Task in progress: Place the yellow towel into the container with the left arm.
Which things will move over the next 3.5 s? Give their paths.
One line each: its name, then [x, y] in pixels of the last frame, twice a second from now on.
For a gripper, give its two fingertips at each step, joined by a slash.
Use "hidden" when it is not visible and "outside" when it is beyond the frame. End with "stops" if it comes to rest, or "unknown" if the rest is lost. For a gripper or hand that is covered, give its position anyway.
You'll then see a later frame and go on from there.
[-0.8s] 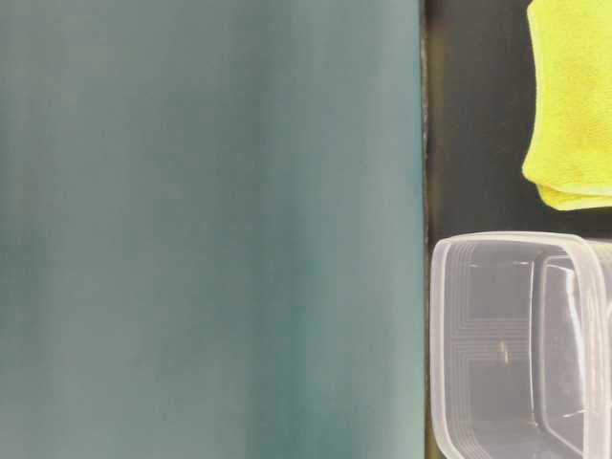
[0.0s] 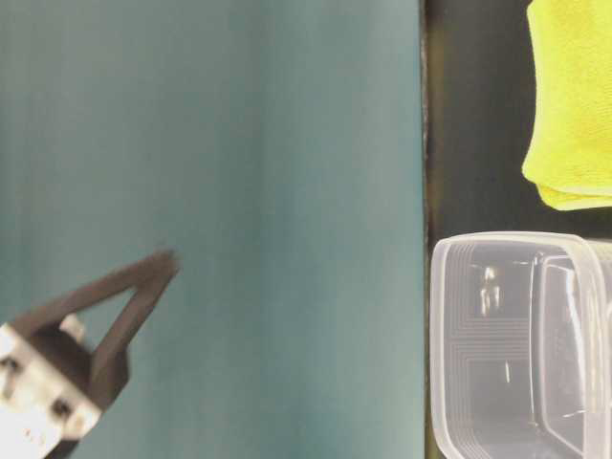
yellow towel: [573, 103] [573, 103] [573, 103] [574, 94] [548, 84] [316, 182] [339, 293] [414, 359]
gripper: [177, 261]/[171, 251] [360, 189]/[356, 176] [544, 117]/[541, 102] [606, 72]/[605, 55] [541, 52]/[540, 37] [274, 188]/[273, 176] [294, 331]/[292, 318] [370, 413]/[367, 398]

